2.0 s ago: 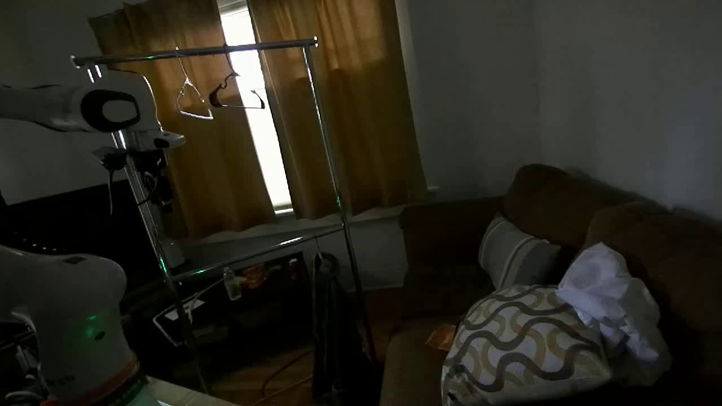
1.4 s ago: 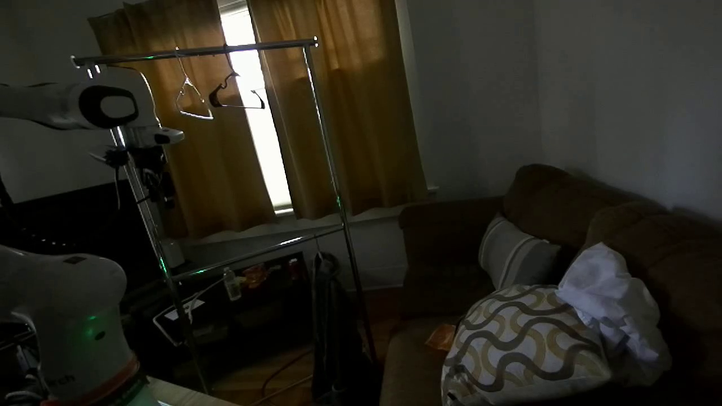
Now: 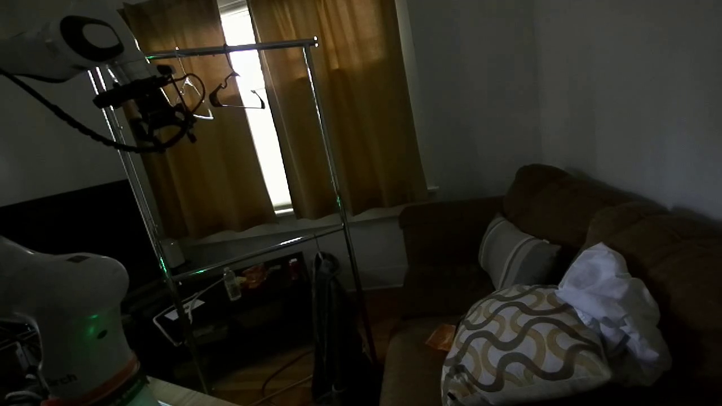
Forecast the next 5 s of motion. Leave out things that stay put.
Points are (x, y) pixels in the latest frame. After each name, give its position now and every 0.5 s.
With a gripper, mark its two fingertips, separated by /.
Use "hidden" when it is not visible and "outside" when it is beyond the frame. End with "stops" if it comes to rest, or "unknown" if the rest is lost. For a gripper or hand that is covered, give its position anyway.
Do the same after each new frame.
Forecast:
white plastic hanger: (192, 96) (192, 96) (192, 96) (192, 96) (192, 96) (192, 96) (194, 94) (197, 92) (198, 89) (186, 81) (175, 73)
gripper: (196, 142)/(167, 152) (193, 123)/(162, 134) (193, 110)/(164, 121) (192, 94)/(165, 105) (196, 90)/(170, 101) (200, 80)/(176, 93) (202, 77)/(179, 88) (201, 79)/(188, 86) (195, 80)/(193, 81) (191, 74)/(189, 75) (173, 62)/(171, 63)

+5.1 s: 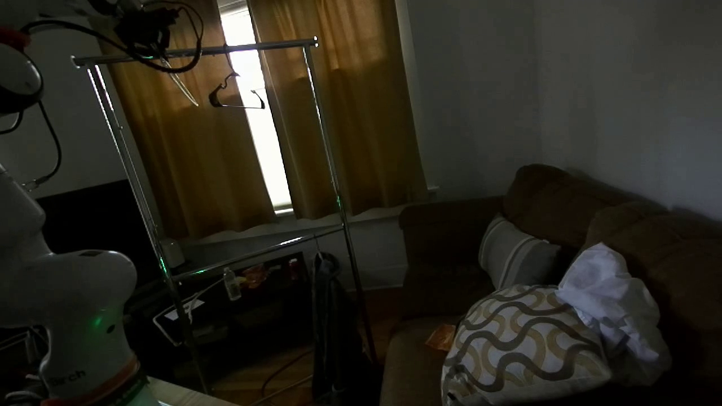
white plastic hanger: (171, 71) (154, 79) (152, 104) (161, 138) (173, 173) (178, 190) (181, 203) (185, 216) (189, 227) (193, 237) (199, 247)
gripper: (168, 60)/(166, 62) (153, 65)/(150, 66) (155, 93)/(152, 94) (170, 127)/(167, 128) (183, 161)/(180, 162) (186, 169)/(183, 170) (187, 175)/(184, 175) (192, 206)/(189, 207) (197, 227)/(194, 228) (202, 235)/(199, 235) (202, 234)/(199, 235)

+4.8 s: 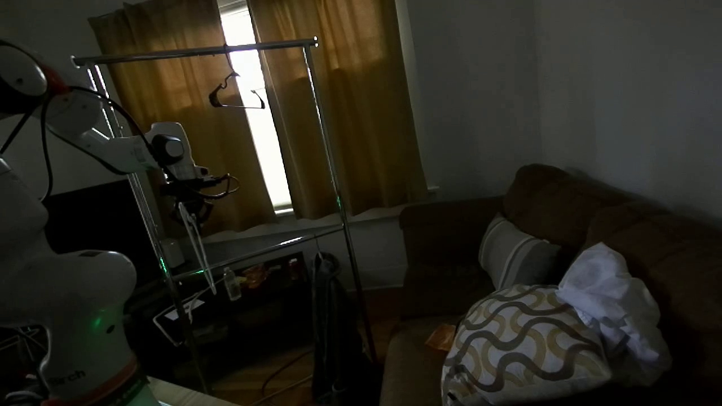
white plastic hanger: (195, 244) (204, 253) (214, 261) (223, 269) (225, 277) (226, 283) (228, 286) stops
gripper: (202, 234)/(199, 235) (203, 240)/(201, 240) (213, 254)/(211, 255) (225, 261)/(223, 262) (225, 268)/(223, 269) (227, 273)/(224, 274) (229, 276)/(227, 277) (230, 279)/(228, 280) (233, 281)/(225, 284) (238, 277)/(218, 284) (237, 273)/(213, 280)

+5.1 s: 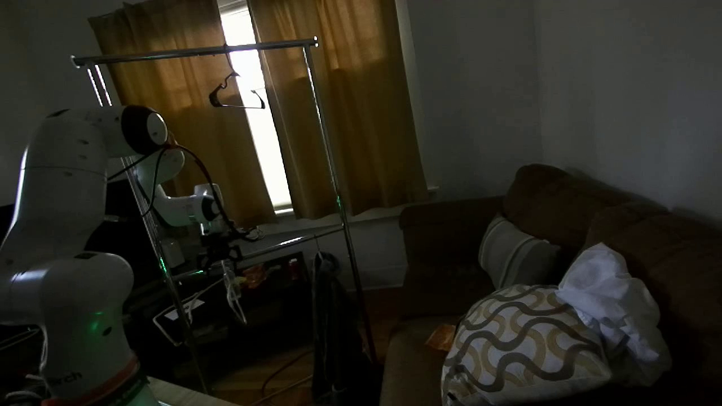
gripper: (236, 271)/(212, 279) (230, 257)/(204, 266) (227, 228)/(200, 239) (225, 212)/(200, 225) (229, 198)/(205, 211) (232, 173)/(210, 186) (232, 174)/(210, 188) (237, 150)/(217, 165) (235, 126)/(216, 142) (227, 112)/(209, 128) (217, 100)/(198, 114)

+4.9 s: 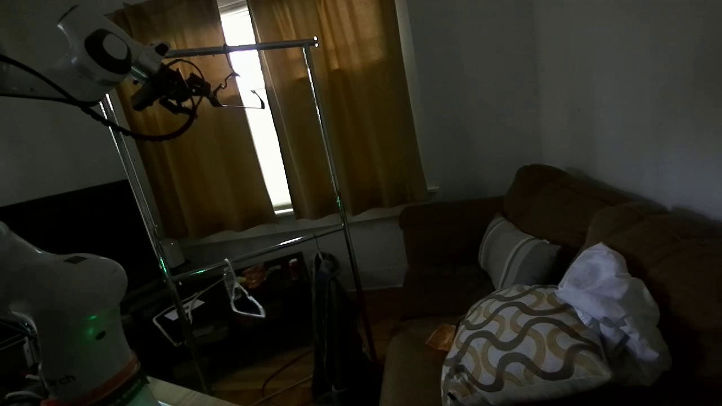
gripper: (218, 102)/(199, 116) (224, 88)/(206, 101) (233, 78)/(215, 90) (238, 73)/(220, 85) (238, 72)/(220, 84) (238, 72)/(220, 84) (241, 71)/(223, 82) stops

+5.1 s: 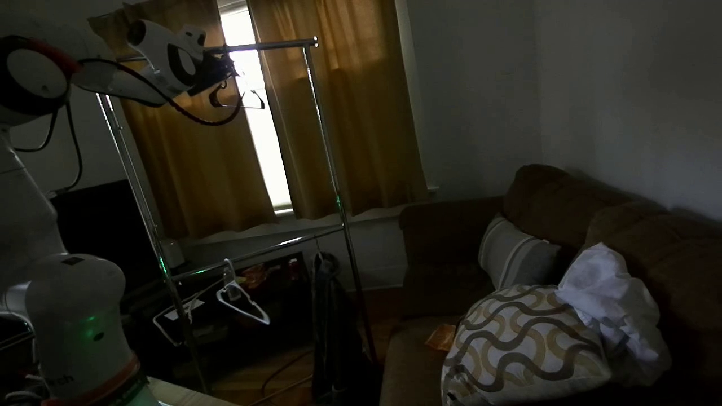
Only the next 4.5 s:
black plastic hanger: (236, 89) (233, 88) (229, 83) (225, 78) (222, 81) (219, 97) (219, 126) (221, 146) (224, 155) (226, 158)
gripper: (237, 72)/(226, 78) (235, 76)/(233, 77) (229, 66)/(228, 67) (228, 62)/(226, 64) (227, 68)/(225, 69) (225, 84)/(223, 85) (226, 116)/(224, 116) (226, 135)/(224, 136) (227, 139)/(225, 140) (234, 154)/(232, 155)

